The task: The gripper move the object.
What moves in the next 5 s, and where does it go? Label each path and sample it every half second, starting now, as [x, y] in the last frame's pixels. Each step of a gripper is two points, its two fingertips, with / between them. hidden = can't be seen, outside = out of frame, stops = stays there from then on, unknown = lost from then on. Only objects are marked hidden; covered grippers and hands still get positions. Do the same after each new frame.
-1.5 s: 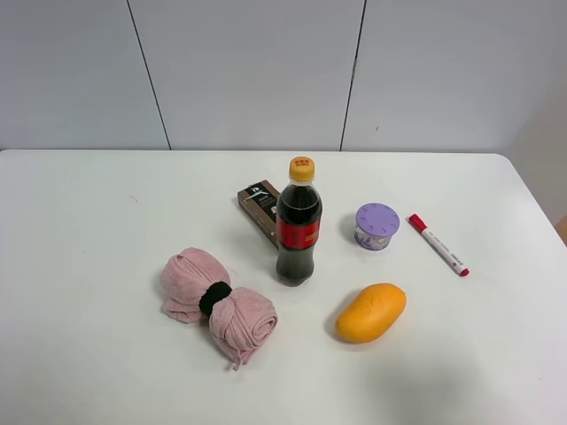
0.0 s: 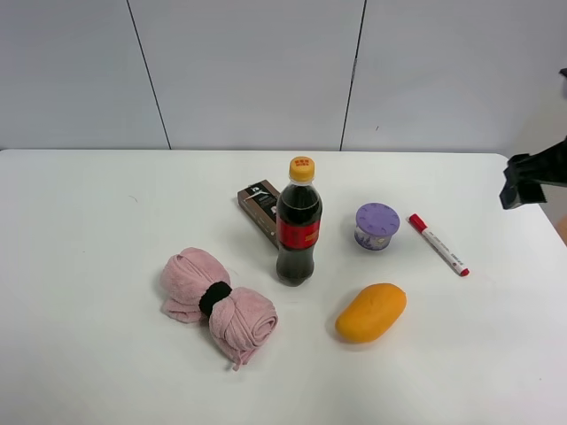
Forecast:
red and white marker pen: [439, 245] [439, 245] [439, 245] [444, 217] [456, 151] [468, 86] [389, 60] [174, 93] [149, 159] [157, 202] [166, 202]
black robot gripper: [506, 208]/[518, 203] [475, 227]/[490, 220] [444, 245]/[461, 237] [433, 228]/[450, 219] [445, 164]/[463, 157] [458, 100]/[476, 94] [383, 77]/[400, 71] [176, 116]/[191, 106] [151, 178]/[165, 169] [160, 219]/[173, 211] [169, 222]/[181, 214]

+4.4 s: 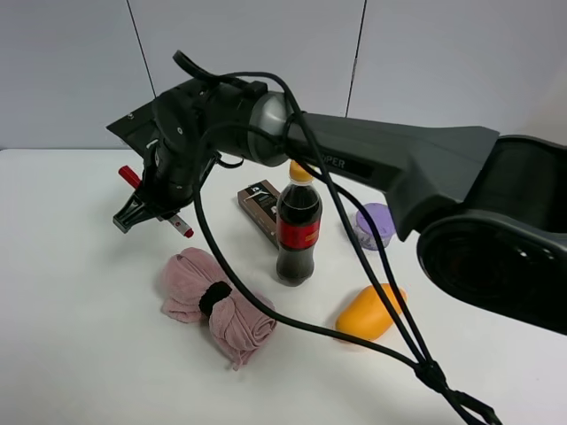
red and white marker pen: [156, 202] [164, 201] [174, 219] [182, 224] [190, 229] [194, 232] stops
black robot gripper: [159, 219]/[172, 211] [168, 220]/[180, 212] [175, 237]/[189, 228] [181, 240]/[195, 231] [186, 242]/[201, 233] [177, 220]/[198, 210] [131, 94]/[150, 89] outside outside outside outside

